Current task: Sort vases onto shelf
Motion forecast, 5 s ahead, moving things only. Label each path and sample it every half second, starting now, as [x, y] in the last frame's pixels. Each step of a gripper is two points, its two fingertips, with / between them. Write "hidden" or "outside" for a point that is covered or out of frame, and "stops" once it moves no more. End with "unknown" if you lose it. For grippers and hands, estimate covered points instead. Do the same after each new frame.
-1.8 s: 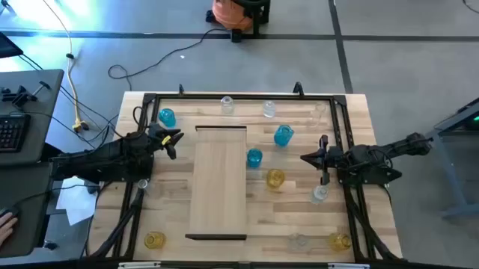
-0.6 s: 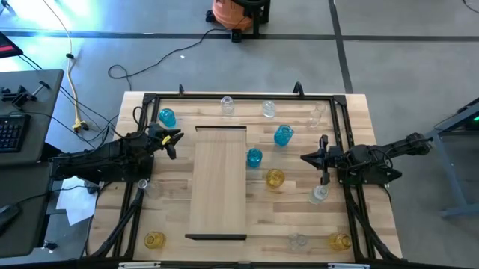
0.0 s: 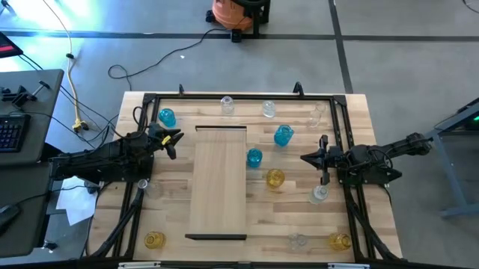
robot's left gripper: [181, 131]/[184, 134] [181, 131]/[184, 134] [181, 131]/[184, 134] [181, 131]/[184, 134] [181, 130]/[184, 134] [181, 121]/[183, 125] [168, 113]/[169, 118] [166, 95]/[168, 100] [183, 80]/[187, 85] [161, 77]/[165, 80] [169, 91]/[173, 92]
robot's right gripper: [300, 158]/[300, 158] [300, 158]/[300, 158] [300, 158]/[300, 158] [300, 158]/[300, 158] [300, 158]/[300, 158] [300, 158]/[300, 158] [300, 158]/[300, 158] [300, 158]/[300, 158] [300, 157]/[300, 157] [300, 154]/[300, 154] [307, 136]/[307, 136]

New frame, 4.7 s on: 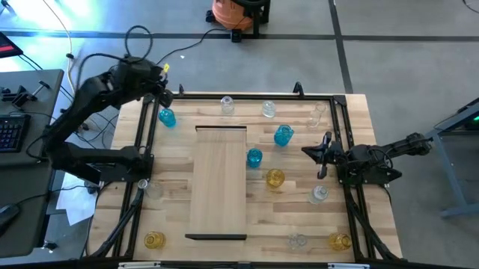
robot's left gripper: [163, 78]/[168, 81] [169, 100]/[174, 101] [166, 109]/[170, 109] [166, 104]/[170, 106] [162, 107]/[170, 109] [161, 109]/[172, 113] [159, 110]/[170, 115] [159, 111]/[170, 116] [160, 109]/[171, 114] [164, 113]/[176, 117] [165, 112]/[176, 116]
robot's right gripper: [301, 148]/[301, 148] [314, 130]/[314, 130] [319, 128]/[319, 128] stops

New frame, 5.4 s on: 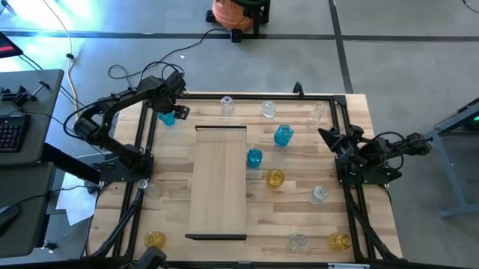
blue glass vase: [167, 117] [168, 117] [170, 117] [171, 122] [169, 124] [169, 122] [178, 108] [195, 105] [213, 123] [228, 138] [227, 135]
robot's left gripper: [166, 113]/[177, 117] [169, 114]/[174, 116] [170, 116]/[171, 116] [171, 120]/[172, 120] [171, 119]/[172, 119] [163, 123]/[164, 124] [170, 100]/[170, 100] [195, 94]/[196, 94] [218, 120]/[219, 121] [222, 132]/[223, 133] [222, 130]/[222, 131]

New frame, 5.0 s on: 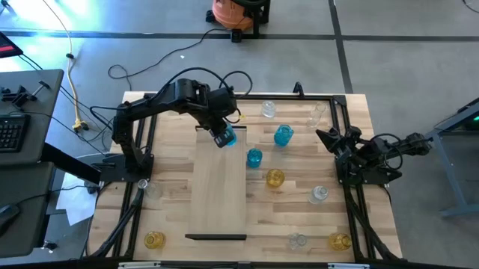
blue glass vase: [227, 135] [226, 142] [217, 125] [199, 114] [193, 133] [198, 135] [203, 137] [204, 137] [204, 137] [206, 137] [208, 137]
robot's left gripper: [222, 130]/[222, 131] [222, 137]/[222, 138] [211, 122]/[211, 123] [188, 114]/[189, 115] [189, 129]/[190, 130] [197, 134]/[197, 135] [199, 135]/[200, 136] [202, 135]/[203, 137] [201, 134]/[204, 138] [202, 132]/[206, 138] [205, 137]/[209, 143]

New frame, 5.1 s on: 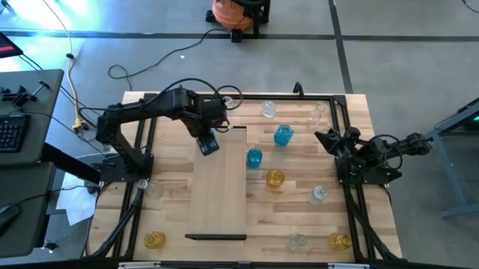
blue glass vase: [209, 137] [217, 136] [220, 135] [220, 135] [221, 135] [223, 135] [228, 134] [231, 134] stops
robot's left gripper: [206, 136]/[209, 142] [206, 133]/[209, 139] [206, 131]/[208, 137] [204, 140]/[204, 140] [205, 132]/[205, 132] [212, 134]/[212, 134] [217, 133]/[217, 133] [219, 133]/[219, 133] [222, 133]/[222, 133] stops

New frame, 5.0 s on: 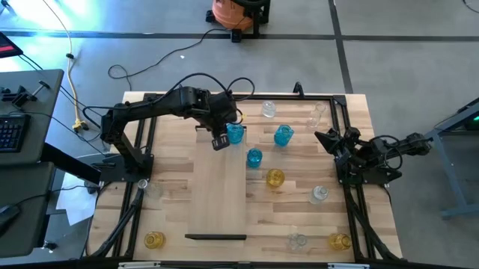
robot's left gripper: [226, 131]/[226, 131] [229, 131]/[229, 131] [231, 130]/[231, 130] [220, 127]/[220, 127] [194, 107]/[194, 107] [173, 103]/[173, 103] [163, 97]/[163, 97] [149, 92]/[149, 92] stops
robot's right gripper: [315, 133]/[315, 133] [315, 134]/[315, 133] [315, 133]/[315, 133] [314, 134]/[314, 134] [317, 131]/[317, 131] [333, 121]/[333, 121] [313, 88]/[313, 88] [282, 94]/[282, 94] [273, 138]/[273, 137] [256, 174]/[262, 166] [259, 197]/[267, 188]

